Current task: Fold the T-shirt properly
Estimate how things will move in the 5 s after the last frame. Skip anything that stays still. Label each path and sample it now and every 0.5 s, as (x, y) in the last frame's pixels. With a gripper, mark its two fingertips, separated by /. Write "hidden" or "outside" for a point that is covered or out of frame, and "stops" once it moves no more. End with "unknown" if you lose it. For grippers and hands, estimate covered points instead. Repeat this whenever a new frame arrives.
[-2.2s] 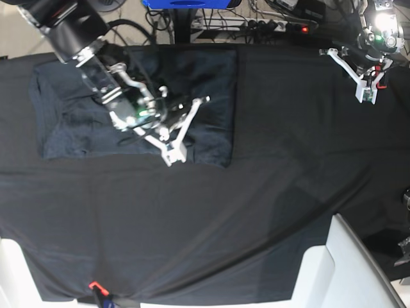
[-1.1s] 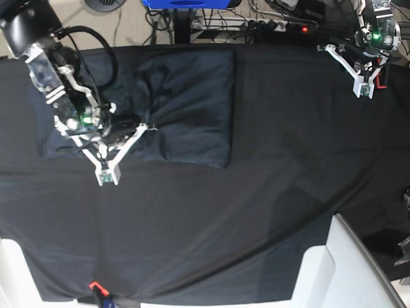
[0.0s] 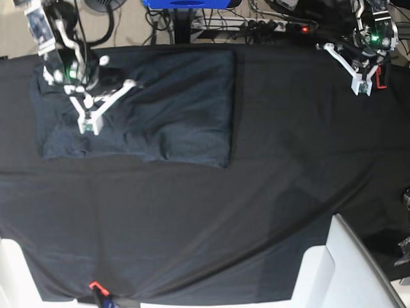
left gripper: (120, 80)/(115, 75) (133, 68)/(129, 64) (131, 68)/(128, 64) (130, 69)/(126, 65) (129, 69)/(126, 65) (87, 71)/(83, 65) (27, 123)/(23, 113) (8, 149)/(7, 133) (30, 133)/(32, 88) (51, 122)/(48, 86) (78, 108)/(73, 91)
right gripper: (339, 60)/(344, 52) (340, 62)/(345, 55) (340, 62)/(345, 54) (340, 62)/(345, 54) (341, 62)/(346, 55) (339, 58)/(344, 50) (339, 58)/(345, 50) (339, 54)/(344, 46) (337, 50)/(342, 42) stops

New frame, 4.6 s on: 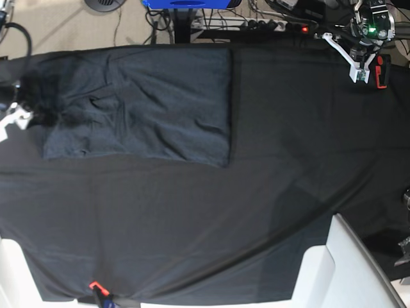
dark navy T-shirt: (135, 104) (138, 103) (140, 102) (153, 102) (173, 103) (183, 104) (186, 104) (188, 104) stops
left gripper: (55, 119)/(51, 86) (83, 105)/(78, 92) (81, 93)/(80, 88) (112, 85)/(110, 80) (160, 81)/(159, 76) (199, 89)/(197, 85) (217, 85)/(214, 81) (234, 81)/(231, 77) (263, 71)/(245, 70) (240, 93)/(222, 84) (181, 111)/(170, 98)

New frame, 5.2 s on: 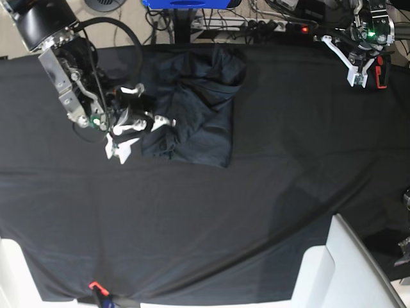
left gripper: (156, 110)/(149, 99) (166, 109)/(160, 98) (177, 108)/(171, 97) (188, 122)/(182, 112) (190, 149)/(186, 143) (186, 128)/(180, 119) (189, 115)/(183, 107) (194, 108)/(188, 100) (197, 112)/(193, 106) (200, 137)/(196, 132) (205, 160)/(200, 155)

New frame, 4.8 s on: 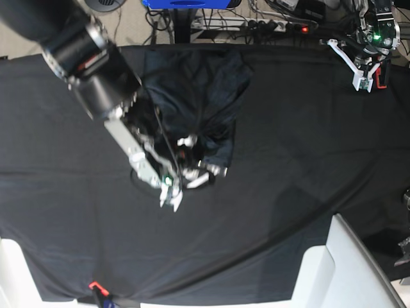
dark navy T-shirt: (192, 107) (192, 107) (192, 105) (193, 105) (192, 105) (190, 106) (188, 106) (185, 107) stops
left gripper: (203, 155)/(199, 150) (208, 168)/(203, 163) (196, 119)/(192, 112) (216, 126)/(211, 119) (219, 138)/(215, 133) (217, 151)/(211, 145) (201, 152)/(195, 143) (178, 147)/(173, 138) (156, 143)/(152, 134) (165, 115)/(161, 107) (169, 87)/(165, 80)

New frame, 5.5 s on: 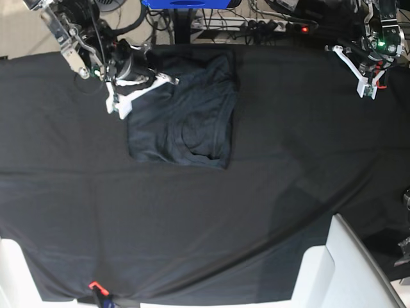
dark navy T-shirt: (183, 107) (180, 107) (180, 107) (180, 107) (180, 107) (180, 107) (180, 106) (184, 106) (195, 109) (201, 112) (209, 112)
left gripper: (160, 65)/(156, 58) (150, 60)/(148, 56) (149, 57)/(146, 51) (143, 66)/(139, 58) (125, 89)/(120, 81) (111, 94)/(108, 88) (109, 90)/(106, 84) (102, 90)/(99, 84) (88, 91)/(85, 85) (85, 92)/(83, 85) (84, 99)/(82, 93)
right gripper: (347, 62)/(352, 55) (347, 62)/(352, 55) (347, 62)/(352, 55) (323, 75)/(323, 67) (264, 108)/(252, 97) (232, 119)/(202, 105) (215, 114)/(189, 102) (208, 114)/(194, 106) (212, 117)/(207, 113) (213, 121)/(211, 118) (221, 124)/(218, 120)

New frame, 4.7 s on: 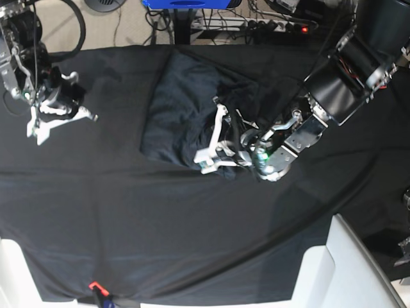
dark navy T-shirt: (204, 114) (212, 112) (222, 129) (216, 137) (194, 126) (187, 115) (188, 114) (192, 107) (193, 104) (195, 109) (197, 115)
left gripper: (85, 94)/(83, 89) (84, 101)/(81, 96) (83, 100)/(80, 95) (77, 101)/(75, 96) (70, 105)/(68, 99) (70, 104)/(68, 99) (70, 104)/(68, 98) (70, 98)/(68, 93) stops
right gripper: (217, 123)/(215, 119) (223, 125)/(221, 121) (226, 153)/(223, 150) (219, 166)/(216, 164) (200, 156)/(196, 154) (192, 147)/(189, 145) (193, 145)/(190, 143) (197, 137)/(194, 135) (199, 135)/(196, 133) (195, 149)/(192, 134) (192, 163)/(189, 136)

